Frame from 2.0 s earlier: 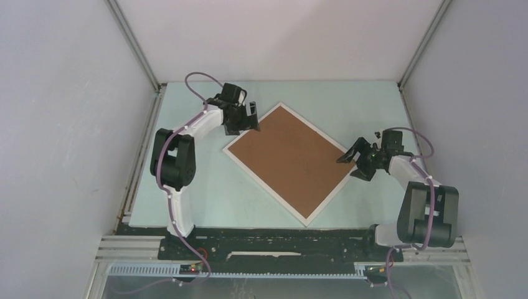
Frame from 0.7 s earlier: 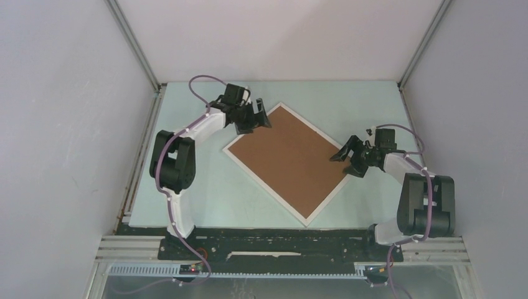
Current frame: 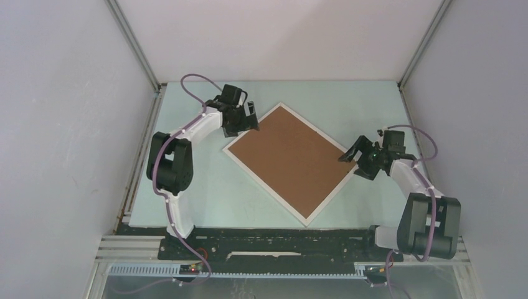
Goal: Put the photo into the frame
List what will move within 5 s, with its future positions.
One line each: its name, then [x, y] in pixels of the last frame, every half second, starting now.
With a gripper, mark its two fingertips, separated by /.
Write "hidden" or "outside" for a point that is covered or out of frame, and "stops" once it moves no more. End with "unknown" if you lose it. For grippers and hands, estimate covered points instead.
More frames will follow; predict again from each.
white picture frame: [293, 159] [293, 159] [293, 159] [293, 159] [292, 159] [292, 159] [292, 159] [296, 158] [283, 168] [276, 168] [274, 168]
brown backing board: [293, 159] [293, 159] [293, 159] [293, 159] [292, 159] [292, 159] [292, 159] [296, 158] [283, 167] [276, 168] [274, 168]
robot's left gripper: [239, 135]/[258, 129] [235, 142]/[255, 138] [231, 143]/[251, 140] [234, 145]/[253, 142] [245, 140]/[263, 135] [243, 147]/[262, 140] [234, 180]/[249, 167] [253, 168]/[263, 152] [237, 156]/[250, 141] [228, 141]/[246, 131] [233, 151]/[252, 145]
robot's right gripper: [340, 160]/[354, 171] [338, 167]/[351, 179] [337, 166]/[350, 178] [336, 167]/[350, 179] [336, 167]/[349, 179] [340, 164]/[355, 175] [327, 119]/[343, 126] [320, 128]/[334, 136] [316, 156]/[327, 166] [314, 158]/[326, 167] [311, 138]/[321, 146]

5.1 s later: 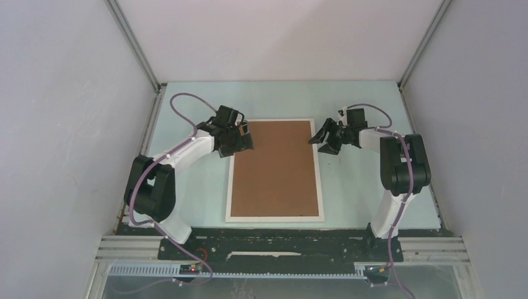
white picture frame: [274, 168] [274, 168] [277, 168] [279, 168] [283, 168] [285, 166] [280, 169] stops
brown backing board: [274, 168] [274, 168] [277, 167] [279, 166] [283, 165] [287, 157] [290, 154] [287, 156] [279, 158] [266, 159] [264, 130]
robot's left gripper: [234, 154]/[252, 147] [235, 158]/[254, 152] [236, 159]/[255, 153] [240, 157]/[257, 148] [244, 159]/[258, 146] [248, 145]/[257, 132] [263, 134]/[265, 129] [262, 143]/[266, 137] [258, 146]/[258, 146] [246, 143]/[246, 143] [238, 118]/[238, 118]
robot's right gripper: [310, 142]/[318, 149] [310, 143]/[317, 149] [310, 144]/[317, 150] [311, 142]/[319, 148] [314, 140]/[321, 145] [316, 138]/[323, 143] [313, 139]/[319, 144] [310, 141]/[316, 146] [309, 143]/[316, 148] [309, 140]/[321, 149] [302, 127]/[307, 140]

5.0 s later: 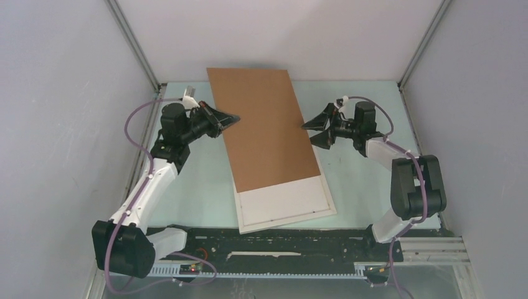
brown backing board: [264, 128] [271, 121] [289, 135] [286, 152] [282, 164] [281, 162] [279, 162] stops
robot's left gripper: [239, 117]/[239, 117] [243, 110]/[243, 110] [240, 138]/[247, 127] [220, 167]/[233, 153] [219, 166]/[226, 159] [226, 168]/[230, 163] [231, 168]/[232, 167] stops
robot's right gripper: [302, 126]/[306, 139] [304, 120]/[303, 122] [319, 131]/[319, 131] [314, 145]/[314, 145] [308, 154]/[308, 154] [307, 153]/[307, 153] [304, 156]/[304, 156] [300, 157]/[300, 157] [301, 160]/[303, 161] [300, 168]/[314, 170] [305, 167]/[315, 167]

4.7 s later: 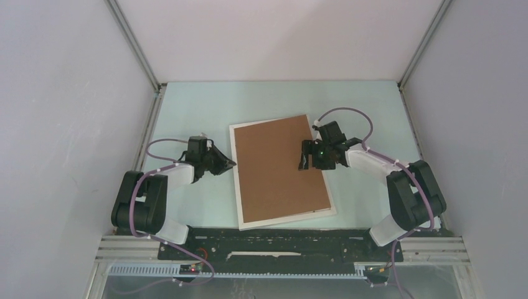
white picture frame: [279, 170] [276, 167] [272, 163] [268, 159] [264, 157] [263, 158] [260, 159] [257, 155] [255, 154] [253, 154] [258, 156]
brown backing board: [278, 168] [275, 164] [272, 160] [268, 156] [265, 155] [264, 155] [261, 154] [257, 151] [255, 151] [253, 150] [258, 152]
robot's left gripper: [234, 165]/[235, 164] [233, 164]/[234, 163] [229, 162]/[230, 161] [227, 161]/[228, 160] [226, 182]/[236, 174] [222, 186]/[227, 181] [224, 179]/[225, 179] [221, 176]/[222, 176] stops
robot's right gripper: [300, 168]/[317, 168] [307, 163]/[313, 164] [306, 152]/[306, 152] [303, 149]/[303, 149] [296, 143]/[296, 143] [295, 144]/[295, 144] [291, 144]/[293, 145] [285, 139]/[285, 139] stops

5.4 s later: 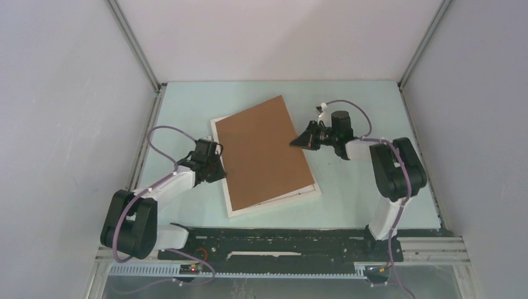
white picture frame: [262, 158] [274, 159] [272, 158] [267, 157] [264, 157] stops
brown backing board: [262, 153] [277, 155] [274, 151] [269, 151] [265, 153] stops
robot's left gripper: [224, 175]/[224, 175] [224, 167]/[236, 165] [222, 179]/[229, 176] [225, 179]/[231, 176] [221, 176]/[227, 173] [213, 180]/[222, 173] [220, 179]/[229, 171] stops
robot's right gripper: [292, 144]/[292, 144] [308, 149]/[308, 149] [304, 143]/[304, 143] [298, 147]/[298, 147] [295, 146]/[296, 147] [292, 151]/[301, 152] [284, 156]/[298, 154] [283, 157]/[302, 150] [288, 148]/[307, 145] [282, 147]/[296, 147] [284, 149]/[298, 148]

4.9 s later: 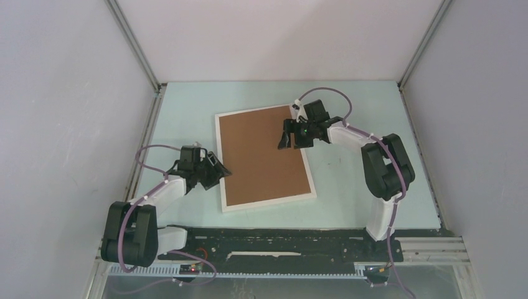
white picture frame: [262, 156] [262, 156] [262, 156] [261, 156] [259, 156] [255, 155] [251, 153] [250, 152] [248, 151] stops
brown backing board: [262, 155] [262, 155] [262, 155] [261, 155] [259, 155] [254, 151] [251, 149] [249, 148] [246, 147] [243, 144] [239, 142]
robot's left gripper: [220, 181]/[230, 173] [220, 181]/[230, 173] [220, 181]/[230, 173] [220, 181]/[230, 173] [219, 180]/[229, 172] [210, 183]/[226, 171] [237, 166]/[258, 172] [264, 172]/[281, 191] [261, 176]/[277, 193] [263, 177]/[267, 180] [258, 174]/[258, 174]
robot's right gripper: [281, 147]/[295, 147] [296, 167]/[311, 167] [301, 176]/[313, 178] [299, 175]/[310, 177] [295, 174]/[304, 177] [291, 166]/[297, 169] [289, 163]/[293, 168] [286, 160]/[290, 165] [283, 160]/[287, 165] [281, 160]/[284, 165] [298, 158]/[310, 160]

